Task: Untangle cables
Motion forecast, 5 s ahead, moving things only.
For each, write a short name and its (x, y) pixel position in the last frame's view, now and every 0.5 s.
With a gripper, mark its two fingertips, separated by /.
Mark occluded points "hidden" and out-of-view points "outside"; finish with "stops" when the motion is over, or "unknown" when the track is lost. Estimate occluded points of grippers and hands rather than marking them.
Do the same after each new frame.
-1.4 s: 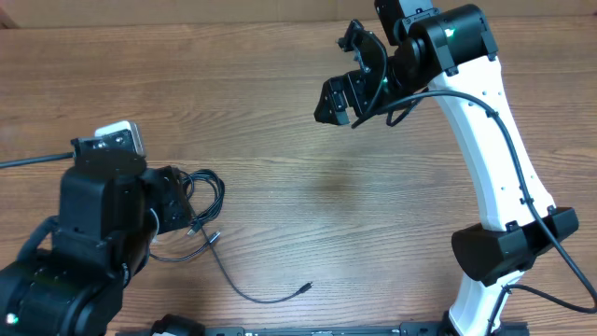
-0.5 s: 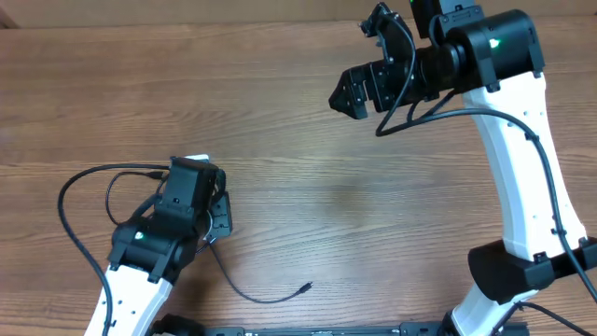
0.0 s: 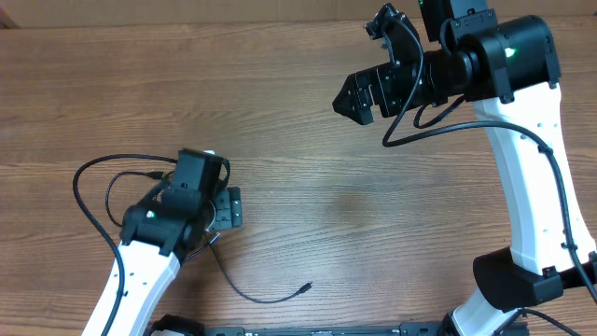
tangled black cable bundle: (191, 210) (191, 210) (191, 210) (191, 206) (205, 179) (241, 123) (290, 128) (298, 127) (308, 134) (318, 137) (325, 142)
robot's left gripper: (189, 206)/(231, 203) (169, 208)/(210, 197) (166, 225)/(203, 210) (154, 219)/(176, 205) (209, 179)/(210, 178) (236, 104)/(236, 104) (279, 121)/(279, 121) (285, 112)/(286, 112) (299, 119)/(300, 119) (295, 119)/(301, 122) (290, 116)/(305, 124)
robot's right gripper: (337, 106)/(381, 92) (339, 107)/(383, 91) (352, 113)/(399, 92) (349, 123)/(391, 101) (345, 116)/(386, 92) (354, 134)/(398, 116) (337, 133)/(374, 120) (334, 134)/(360, 124) (335, 121)/(338, 121) (338, 120)/(338, 120) (346, 132)/(346, 132)

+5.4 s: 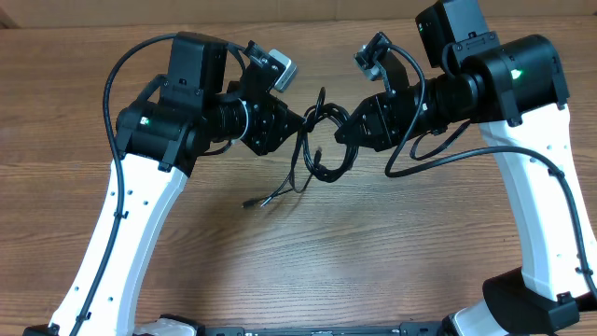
tangled black cable bundle: (323, 148) (318, 147) (321, 146) (322, 145) (317, 144) (315, 145) (314, 144) (312, 144) (316, 141) (320, 135) (340, 117)
robot's left gripper: (288, 110)/(303, 122) (290, 101)/(305, 114) (296, 102)/(311, 117) (298, 103)/(312, 117) (315, 113)/(326, 125) (308, 113)/(321, 125) (297, 108)/(312, 121) (300, 113)/(305, 117) (300, 118)/(300, 118) (285, 115)/(286, 116) (244, 122)/(245, 123)
robot's right gripper: (340, 137)/(340, 137) (333, 139)/(333, 139) (331, 134)/(331, 134) (335, 133)/(335, 133) (330, 128)/(330, 128) (324, 130)/(324, 130) (325, 132)/(325, 132) (317, 140)/(317, 140) (329, 137)/(329, 137) (344, 122)/(344, 122) (384, 97)/(384, 97)

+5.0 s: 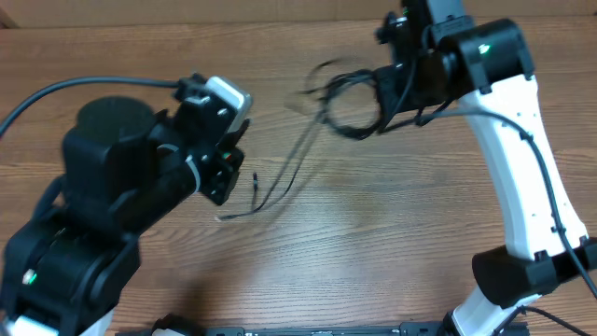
tangled black cable bundle: (340, 117) (387, 110) (328, 142) (298, 164) (293, 161) (294, 154) (286, 163) (286, 167) (293, 156) (289, 158) (283, 160)
robot's left gripper: (244, 122)/(245, 123) (228, 122)/(234, 126) (238, 105)/(261, 114) (226, 117)/(247, 114) (256, 126)/(263, 124) (247, 123)/(275, 114) (248, 100)/(279, 106) (251, 100)/(282, 113) (234, 87)/(262, 104) (254, 92)/(274, 116) (264, 101)/(267, 105)
robot's right gripper: (384, 97)/(384, 97) (408, 94)/(408, 94) (343, 128)/(343, 128) (315, 153)/(315, 153) (306, 144)/(306, 143) (309, 138)/(309, 137) (300, 148)/(300, 148) (301, 150)/(302, 150) (316, 136)/(316, 135) (310, 139)/(310, 139) (301, 145)/(301, 145)

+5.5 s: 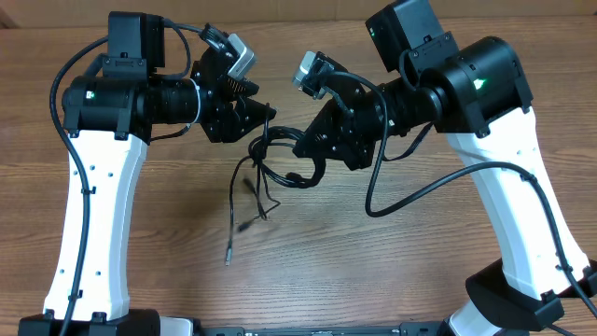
tangled black cable bundle: (280, 164) (278, 158) (295, 149) (339, 112) (407, 86) (361, 107) (324, 126) (310, 135) (307, 135) (318, 125) (354, 102)
robot's left gripper: (259, 91)/(275, 112) (271, 94)/(271, 95) (265, 92)/(265, 92) (232, 97)/(233, 97) (185, 106)/(196, 116) (177, 105)/(190, 104) (201, 113)/(203, 112) (272, 103)/(284, 95) (277, 95)/(278, 94) (274, 93)/(274, 93) (249, 93)/(249, 93)
robot's right gripper: (297, 149)/(297, 149) (293, 152)/(293, 152) (313, 133)/(314, 133) (379, 83)/(380, 82) (428, 66)/(428, 66) (371, 89)/(371, 89) (323, 118)/(323, 118) (322, 120)/(322, 120) (316, 121)/(316, 121) (340, 103)/(340, 103) (397, 75)/(397, 75)

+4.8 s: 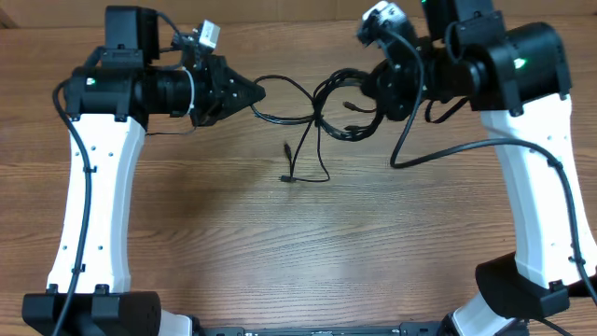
tangled black cable bundle: (333, 113) (385, 86) (433, 76) (396, 95) (321, 128) (293, 147) (288, 150) (290, 149) (296, 145) (311, 130) (317, 121)
robot's left gripper: (262, 92)/(262, 92) (201, 89)/(201, 89) (142, 99)/(142, 99) (147, 107)/(151, 100) (229, 114)/(245, 123) (241, 114)/(256, 133) (257, 117)/(266, 130) (263, 126)/(263, 126) (269, 127)/(269, 127) (263, 138)/(263, 138) (247, 130)/(259, 149)
robot's right gripper: (369, 87)/(369, 87) (429, 63)/(430, 63) (478, 49)/(478, 49) (425, 61)/(425, 61) (333, 100)/(333, 100) (306, 120)/(306, 120) (301, 124)/(301, 124) (307, 121)/(307, 121) (312, 114)/(312, 114) (331, 95)/(331, 95) (330, 95)/(330, 95)

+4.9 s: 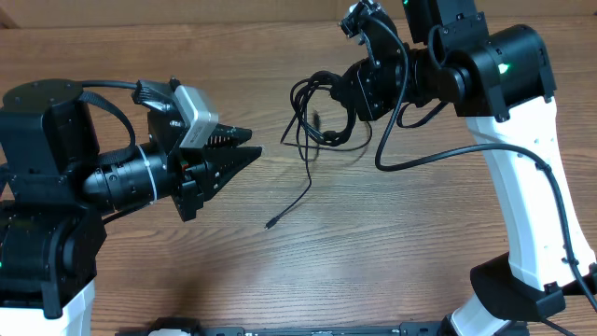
tangled black cable bundle: (323, 118) (295, 133) (279, 142) (278, 140) (280, 139) (280, 141) (279, 142) (281, 135) (287, 135) (311, 125) (336, 115)
robot's left gripper: (251, 136)/(259, 149) (237, 117)/(260, 139) (241, 123)/(256, 136) (248, 129)/(249, 129) (249, 130)/(250, 131) (251, 140)/(251, 140) (249, 143)/(249, 144) (252, 132)/(252, 133) (253, 136)/(253, 137) (252, 140)/(253, 141) (244, 129)/(255, 144)
robot's right gripper: (335, 92)/(335, 92) (308, 106)/(308, 106) (296, 116)/(296, 116) (293, 123)/(296, 115) (297, 118)/(324, 95) (308, 103)/(324, 91) (298, 95)/(310, 84) (303, 102)/(307, 98) (307, 99)/(307, 99) (365, 69)/(366, 69) (332, 99)/(332, 99)

